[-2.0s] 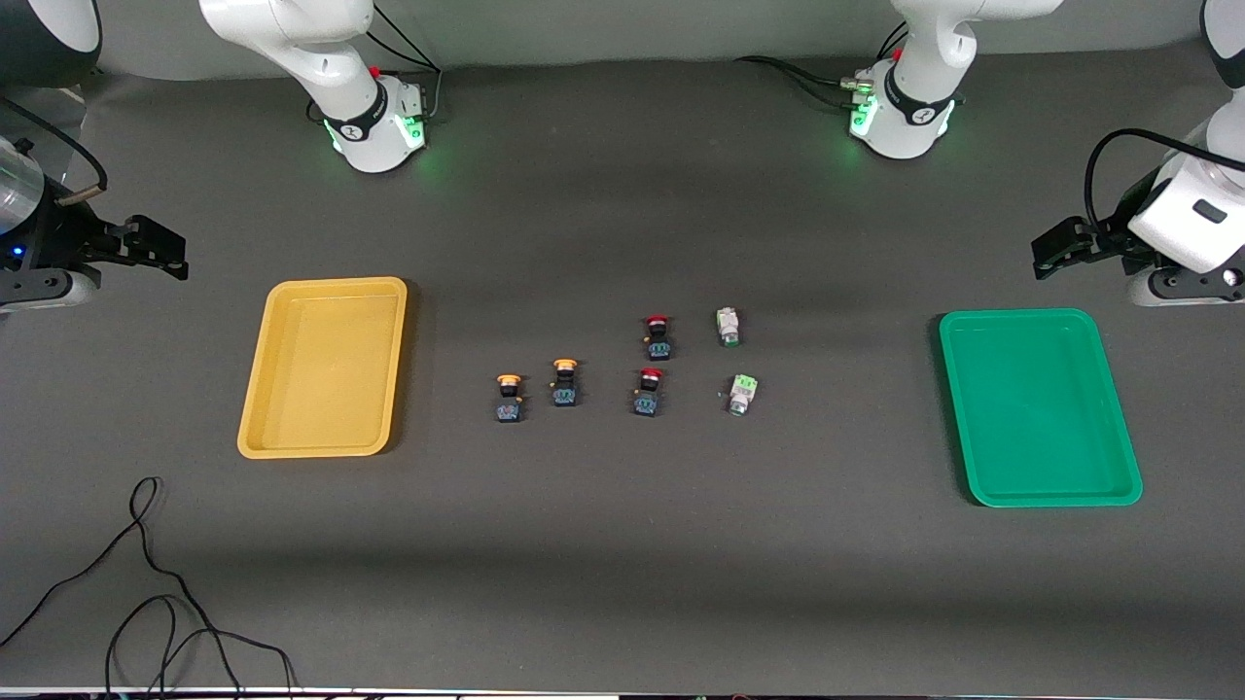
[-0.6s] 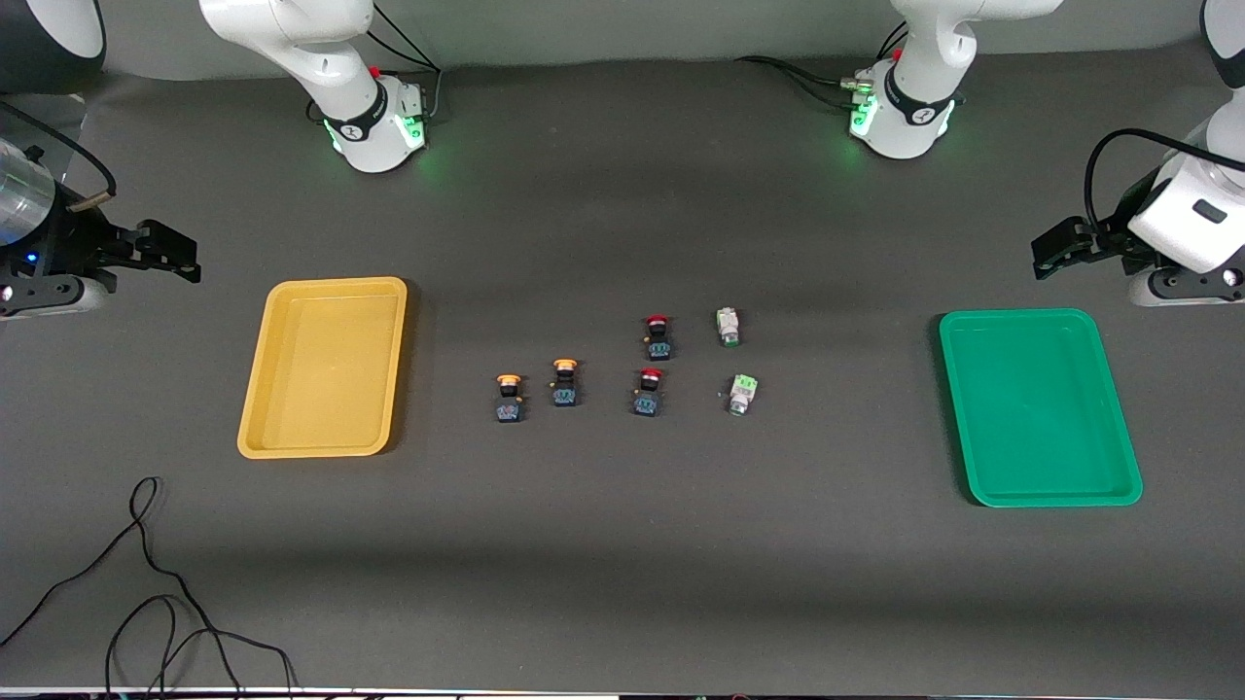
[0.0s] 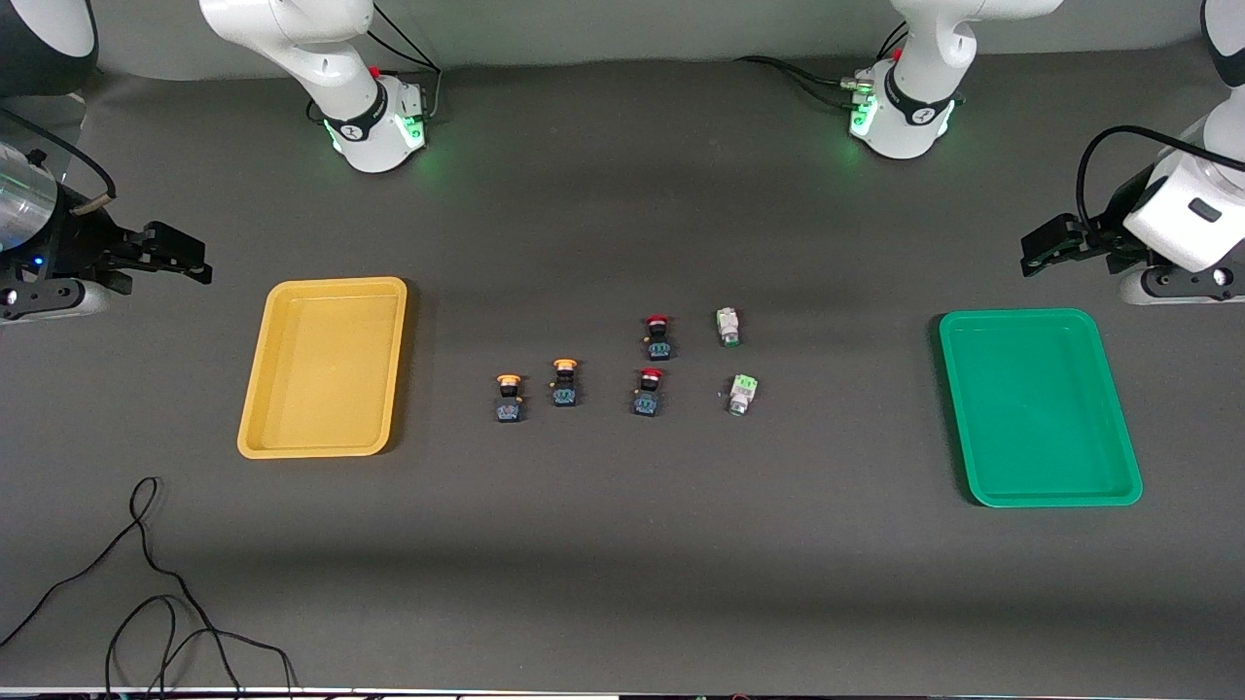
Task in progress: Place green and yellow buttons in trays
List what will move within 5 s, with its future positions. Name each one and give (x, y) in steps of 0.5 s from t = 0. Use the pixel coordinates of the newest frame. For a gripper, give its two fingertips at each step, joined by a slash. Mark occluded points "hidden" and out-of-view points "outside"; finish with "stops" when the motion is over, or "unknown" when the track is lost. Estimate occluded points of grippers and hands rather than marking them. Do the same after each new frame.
robot's left gripper: (1028, 268)/(1108, 265) (987, 266)/(1065, 261) (822, 244)/(892, 233) (723, 203)/(789, 192) (711, 259)/(770, 249) (703, 305)/(754, 300) (706, 320)/(755, 315) (706, 325)/(750, 320) (716, 327)/(733, 325) (744, 312)/(764, 309) (888, 308)/(911, 306)
robot's right gripper: (133, 286)/(206, 277) (131, 286)/(204, 278) (129, 286)/(202, 278) (129, 286)/(202, 278) (128, 287)/(201, 278) (125, 287)/(198, 278) (122, 287)/(195, 278) (138, 284)/(209, 280) (271, 283)/(338, 282) (372, 324)/(435, 322) (418, 357)/(475, 357)

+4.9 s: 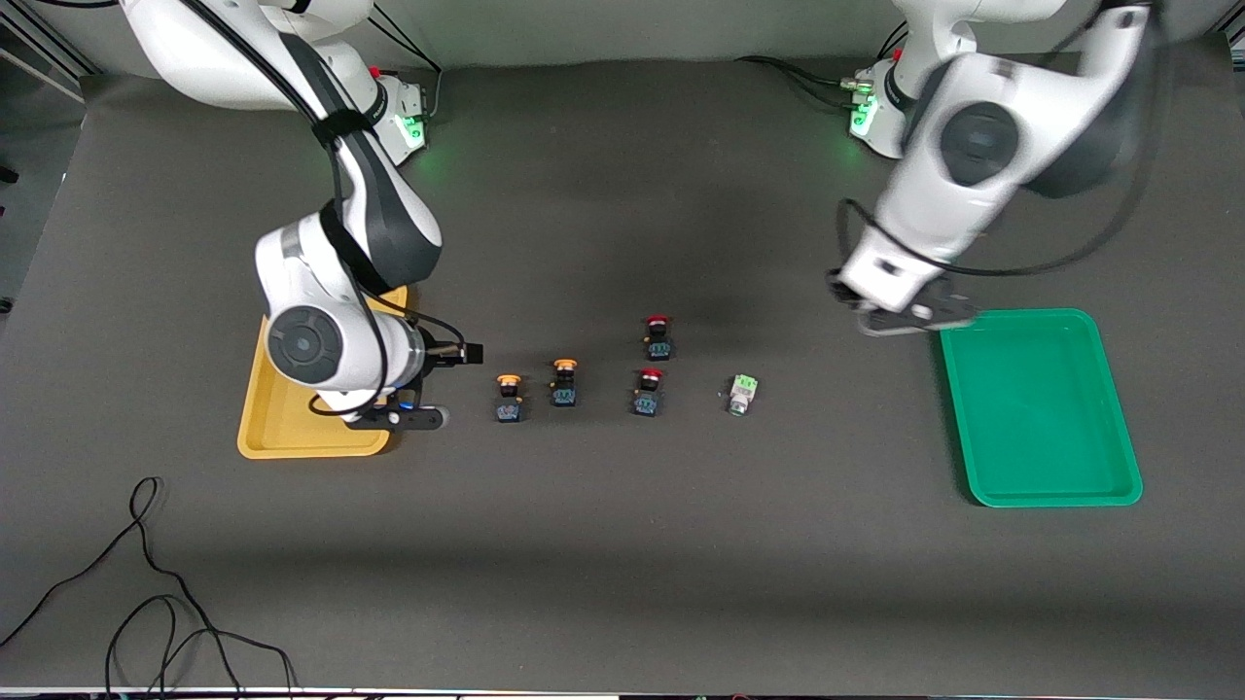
green button with white body: hidden (1064, 336) (1041, 368) (1017, 401) (1011, 408) stops
yellow button with black body: (510, 397) (510, 397) (511, 397) (511, 397) (461, 379) (396, 356) (330, 333) (307, 343) (295, 354) (320, 363) (338, 370)
robot's left gripper: (855, 303)/(878, 300) (1041, 328)/(1066, 328) (1025, 384)/(1045, 384) (1002, 405)/(1023, 404) (1004, 410)/(1054, 406) (1068, 362)/(1139, 360) (909, 350)/(978, 349) (751, 320)/(813, 330) (716, 351)/(769, 362) (712, 371)/(761, 381) (724, 383)/(757, 390)
robot's right gripper: (411, 356)/(469, 355) (454, 374)/(507, 374) (474, 397)/(524, 398) (485, 400)/(531, 401) (498, 404)/(519, 404) (450, 370)/(474, 374) (322, 331)/(348, 337) (263, 341)/(289, 343) (295, 355)/(318, 357) (317, 368)/(339, 369) (325, 371)/(353, 372)

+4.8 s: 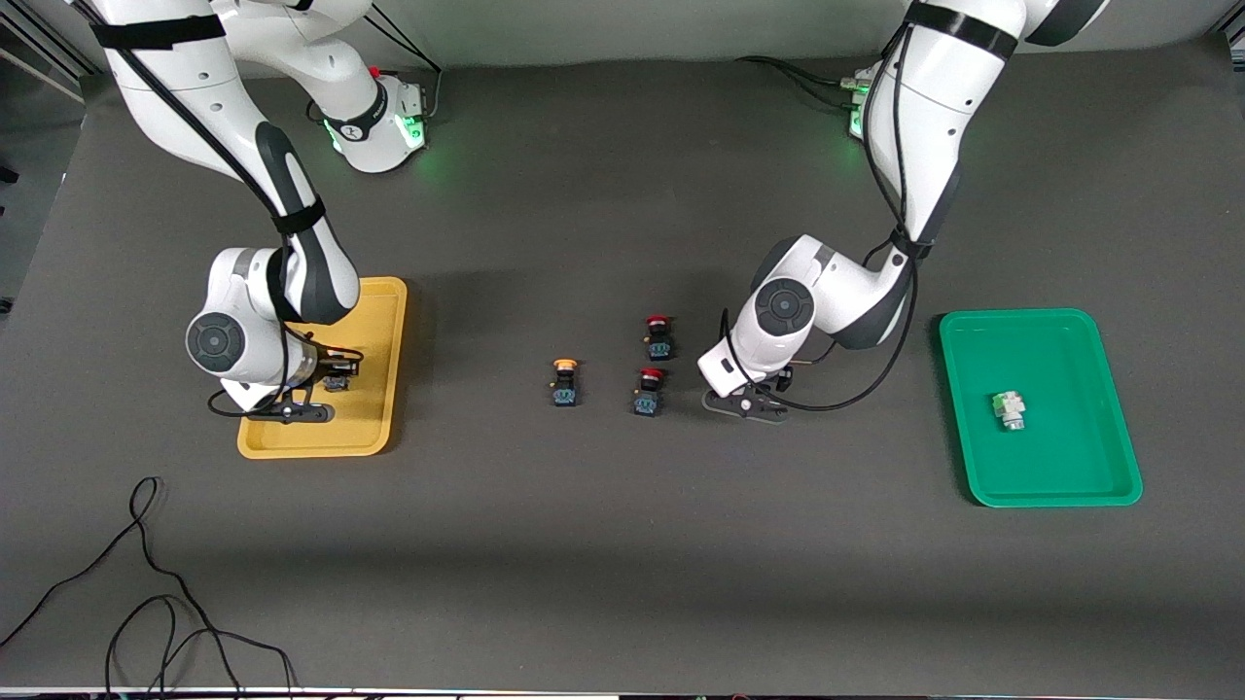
yellow button with black body: (564, 381) (564, 381) (564, 381) (564, 381) (564, 381) (564, 381) (489, 374) (415, 368) (341, 368) (267, 373) (283, 380)
robot's left gripper: (715, 378)/(759, 387) (735, 391)/(757, 395) (790, 376)/(817, 376) (951, 344)/(981, 341) (1082, 371)/(1109, 367) (1057, 402)/(1081, 399) (1074, 407)/(1130, 403) (1172, 305)/outside (1136, 286)/(1231, 293) (1090, 282)/(1181, 290) (1074, 284)/(1161, 288)
robot's right gripper: (327, 371)/(348, 371) (311, 366)/(360, 369) (317, 360)/(371, 365) (433, 366)/(486, 379) (524, 383)/(572, 397) (548, 389)/(587, 400) (559, 399)/(582, 405) (455, 387)/(481, 393) (292, 378)/(319, 376) (253, 388)/(278, 383) (274, 392)/(298, 387)

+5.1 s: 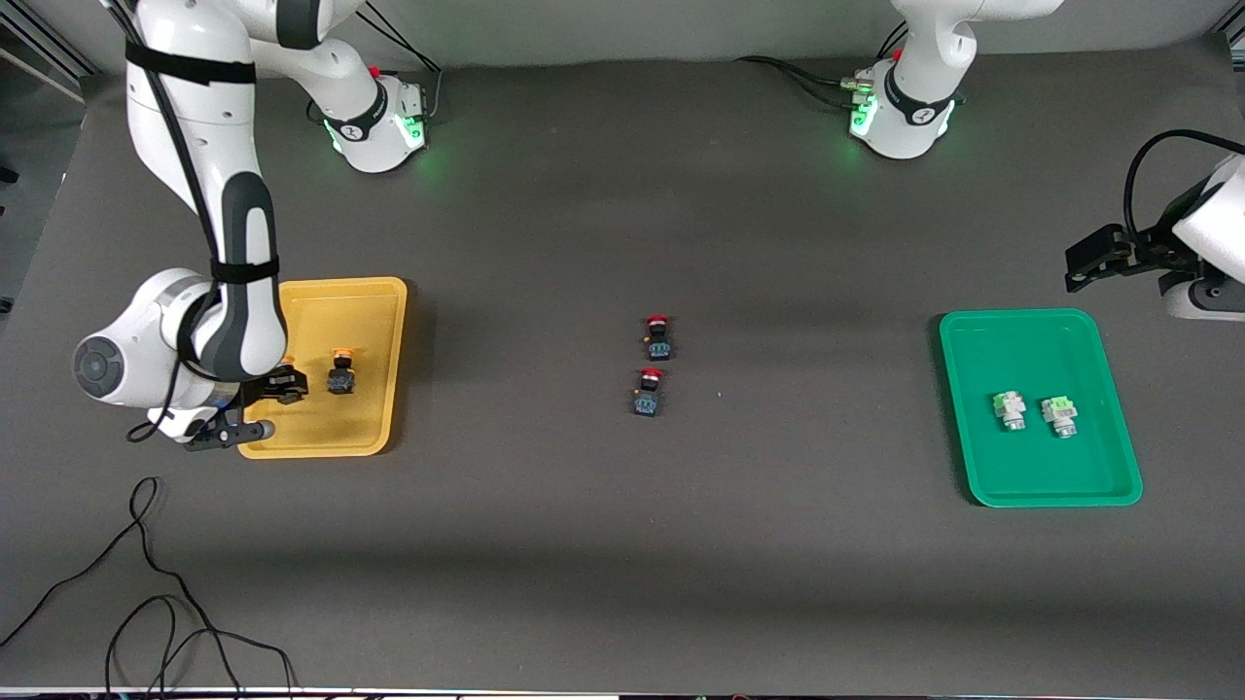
robot's right gripper: (278, 393)/(302, 388) (277, 396)/(315, 389) (264, 391)/(308, 382) (183, 346)/(236, 338) (76, 286)/(145, 278) (93, 287)/(166, 276) (97, 295)/(169, 284) (97, 280)/(175, 273) (114, 271)/(193, 264) (127, 285)/(205, 276) (135, 291)/(213, 282)

